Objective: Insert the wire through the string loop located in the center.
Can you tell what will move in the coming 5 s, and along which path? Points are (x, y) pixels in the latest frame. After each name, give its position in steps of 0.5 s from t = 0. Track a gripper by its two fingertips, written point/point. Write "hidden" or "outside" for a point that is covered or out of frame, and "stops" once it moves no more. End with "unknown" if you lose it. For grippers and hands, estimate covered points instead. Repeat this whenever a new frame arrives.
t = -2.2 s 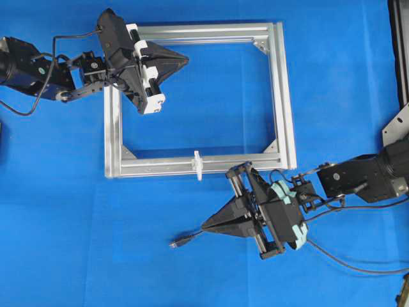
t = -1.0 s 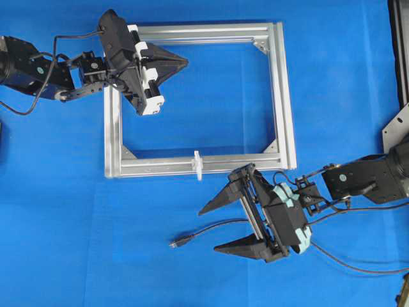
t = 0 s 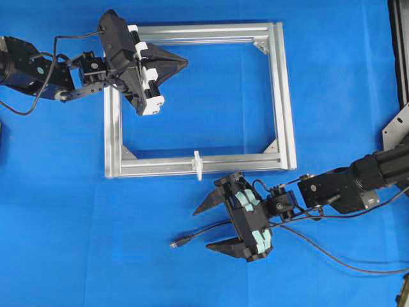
black wire with USB plug: (293, 232) (292, 230) (291, 229) (292, 229) (294, 228) (295, 228) (295, 228) (295, 228) (295, 228) (306, 221) (319, 212)
robot's right gripper: (207, 253)/(194, 215) (205, 245)/(197, 220) (202, 233)/(201, 232) (203, 235)/(202, 234) (209, 239)/(209, 238) (209, 239)/(209, 238) (209, 239)/(209, 238) (209, 239)/(209, 238) (209, 239)/(209, 238) (227, 232)/(227, 231) (256, 219)/(256, 218)

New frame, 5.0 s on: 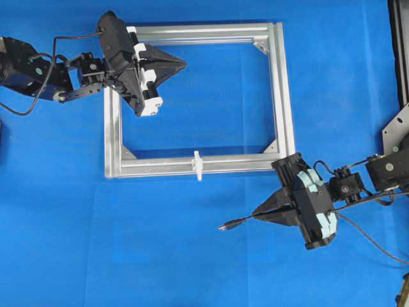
black wire with USB plug: (320, 212) (318, 194) (316, 173) (315, 172) (315, 172) (315, 172) (315, 172) (313, 173) (303, 177) (293, 184) (292, 184)
robot's right gripper: (256, 219)/(256, 218) (246, 180)/(245, 179) (243, 162)/(242, 161) (242, 162)/(242, 160) (242, 162)/(242, 161) (242, 162)/(242, 160) (242, 162)/(242, 161) (240, 162)/(240, 161) (218, 164)/(218, 163) (202, 165)/(202, 164) (202, 165)/(201, 163)

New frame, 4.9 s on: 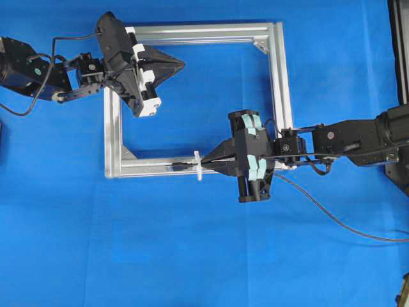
robot's left gripper: (181, 68)/(182, 70) (180, 72)/(181, 74) (179, 138)/(179, 141) (177, 160)/(177, 163) (179, 145)/(176, 185) (182, 146)/(178, 189) (180, 151)/(178, 191) (180, 151)/(178, 191) (180, 164)/(179, 177) (180, 167)/(180, 173) (180, 167)/(180, 174)
robot's right gripper: (202, 165)/(202, 164) (202, 165)/(202, 164) (201, 165)/(201, 164) (201, 165)/(201, 164) (201, 165)/(201, 164) (201, 165)/(201, 163) (201, 164)/(201, 163) (201, 164)/(201, 163) (201, 165)/(201, 164) (201, 166)/(201, 164) (202, 178)/(201, 153)

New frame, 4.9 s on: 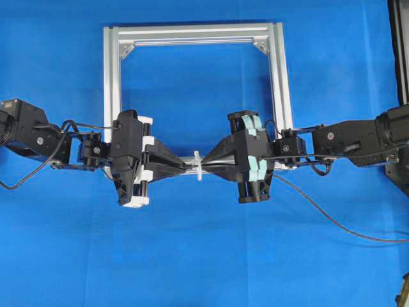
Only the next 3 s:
black wire with USB plug: (292, 185) (291, 185) (284, 189) (258, 199) (246, 205) (250, 207) (252, 207)
robot's left gripper: (180, 167)/(180, 174) (180, 167)/(180, 173) (166, 166)/(165, 172) (111, 160)/(110, 166) (92, 159)/(91, 165) (94, 147)/(89, 178) (94, 141)/(88, 183)
robot's right gripper: (201, 172)/(201, 159) (204, 188)/(202, 144) (204, 188)/(202, 144) (204, 188)/(202, 144) (206, 188)/(204, 144) (208, 190)/(206, 146) (209, 191)/(206, 147)

